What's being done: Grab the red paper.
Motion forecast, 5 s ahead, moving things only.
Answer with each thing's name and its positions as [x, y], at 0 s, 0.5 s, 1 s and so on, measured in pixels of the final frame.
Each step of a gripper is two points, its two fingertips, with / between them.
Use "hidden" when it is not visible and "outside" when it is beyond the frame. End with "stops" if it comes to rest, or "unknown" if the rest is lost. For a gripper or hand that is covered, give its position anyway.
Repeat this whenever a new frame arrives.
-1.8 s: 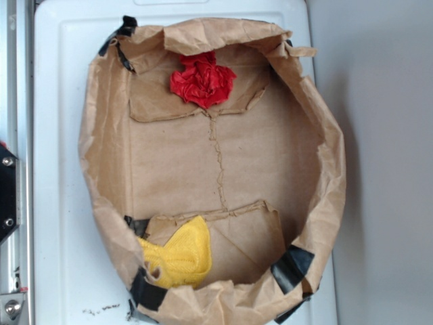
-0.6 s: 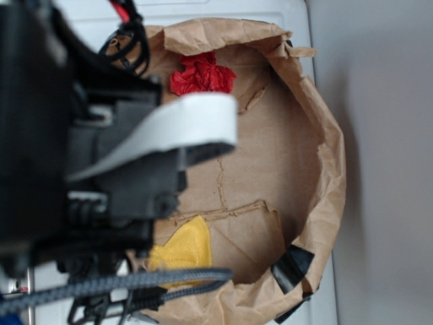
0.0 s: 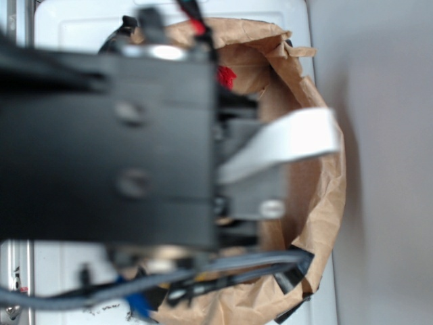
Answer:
black robot gripper: [186, 122]/[186, 234] [220, 128]/[218, 229] [233, 135]/[228, 227] [225, 138]/[222, 226] [219, 135]/[231, 215] [208, 131]/[252, 192] [207, 128]/[262, 167] [209, 126]/[269, 142] [204, 125]/[270, 127] [195, 128]/[262, 132] [190, 133]/[258, 142]

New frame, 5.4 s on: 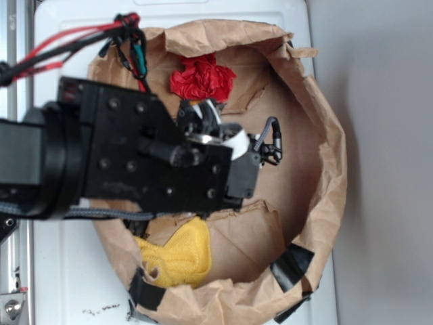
black robot gripper: [186, 137]/[254, 149] [190, 124]/[256, 134] [193, 110]/[258, 118] [197, 96]/[260, 103] [187, 84]/[250, 88] [168, 82]/[235, 83] [161, 80]/[228, 81] [169, 81]/[234, 81] [183, 84]/[241, 81] [198, 84]/[241, 85] [211, 84]/[244, 91]

